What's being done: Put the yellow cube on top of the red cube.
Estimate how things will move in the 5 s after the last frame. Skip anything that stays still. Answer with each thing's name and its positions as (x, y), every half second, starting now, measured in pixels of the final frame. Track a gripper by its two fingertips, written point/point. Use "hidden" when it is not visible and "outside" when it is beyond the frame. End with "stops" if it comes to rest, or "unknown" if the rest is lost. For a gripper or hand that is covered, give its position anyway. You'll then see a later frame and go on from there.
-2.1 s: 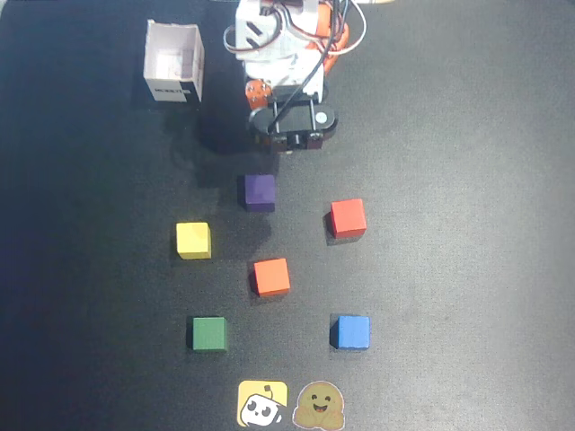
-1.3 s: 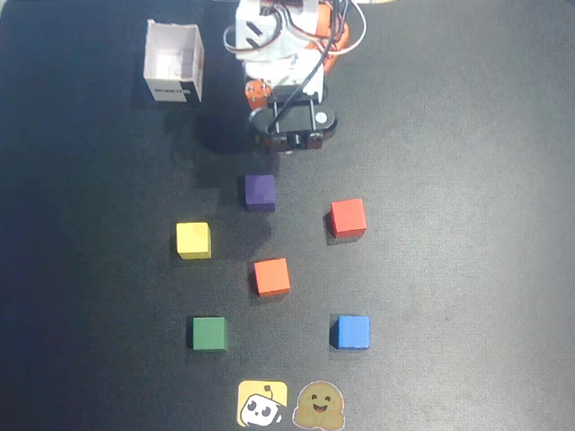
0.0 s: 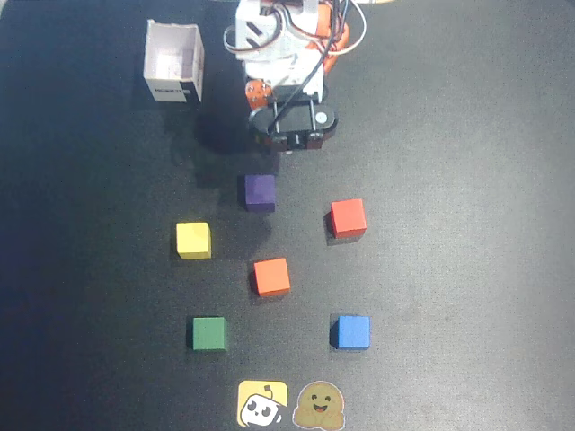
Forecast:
gripper: (277, 159)/(277, 159) (277, 159)/(277, 159) (277, 159)/(277, 159) (277, 159)/(277, 159) (277, 159)/(277, 159) (277, 159)/(277, 159) (275, 164)/(275, 161) (258, 210)/(260, 197) (220, 247)/(229, 219) (217, 255)/(226, 225) (203, 261)/(213, 232)

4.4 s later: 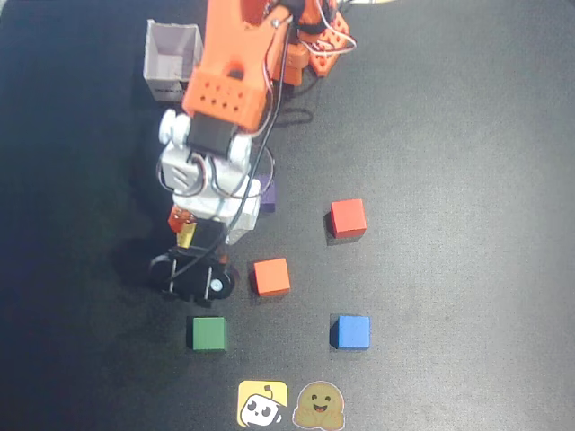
yellow cube: (193, 241) (193, 241) (193, 241) hidden (199, 243) (199, 237) (215, 229) (291, 223) (343, 214) (354, 215) (348, 218)
gripper: (217, 255)/(226, 225) (206, 260)/(216, 231) (205, 265)/(214, 236) (203, 267)/(212, 241) (205, 266)/(211, 248) (207, 256)/(212, 239) (219, 256)/(223, 238) (306, 249)/(306, 232) (362, 236)/(359, 220) (371, 242)/(368, 227) (363, 244)/(360, 229)

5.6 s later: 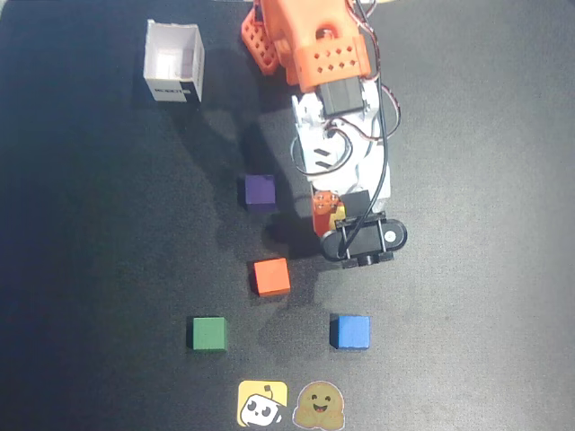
yellow cube: (345, 221) (346, 225) (346, 224) (348, 223) (355, 226) (355, 228) (353, 224) (349, 216) (350, 214) (354, 217) (354, 222)
gripper: (359, 248)/(356, 233) (359, 250)/(356, 235) (357, 243)/(353, 227) (361, 240)/(357, 224) (368, 245)/(364, 229) (368, 246)/(363, 231) (366, 241)/(360, 226) (360, 234)/(355, 219) (361, 233)/(355, 218) (366, 235)/(360, 220) (367, 234)/(360, 218)

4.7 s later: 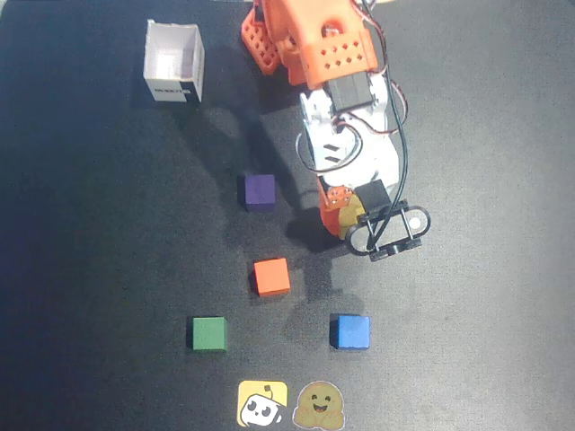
yellow cube: (355, 217) (353, 225) (356, 270) (357, 288) (357, 289) (360, 289) (360, 285) (359, 273) (351, 235) (347, 203) (353, 208)
gripper: (368, 235)/(361, 220) (367, 236)/(360, 217) (367, 236)/(360, 217) (375, 263)/(368, 243) (370, 288)/(363, 267) (378, 299)/(368, 280) (377, 301)/(368, 283) (374, 289)/(367, 274) (359, 233)/(352, 217) (358, 213)/(353, 198) (368, 222)/(362, 207)

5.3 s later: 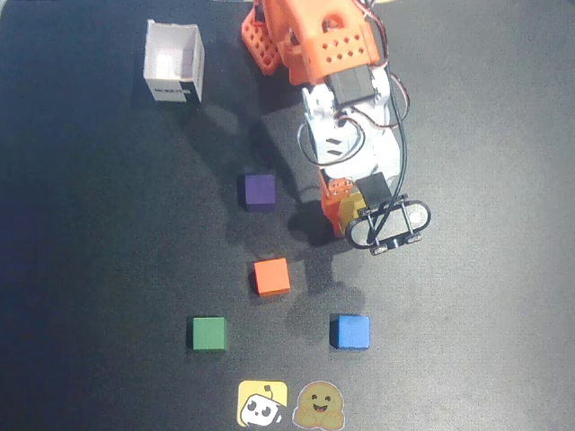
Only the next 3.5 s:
gripper: (367, 224)/(361, 209) (367, 223)/(361, 207) (365, 220)/(358, 198) (367, 220)/(360, 195) (371, 209)/(367, 191) (300, 182)/(300, 182) (288, 168)/(288, 167) (283, 164)/(283, 163)

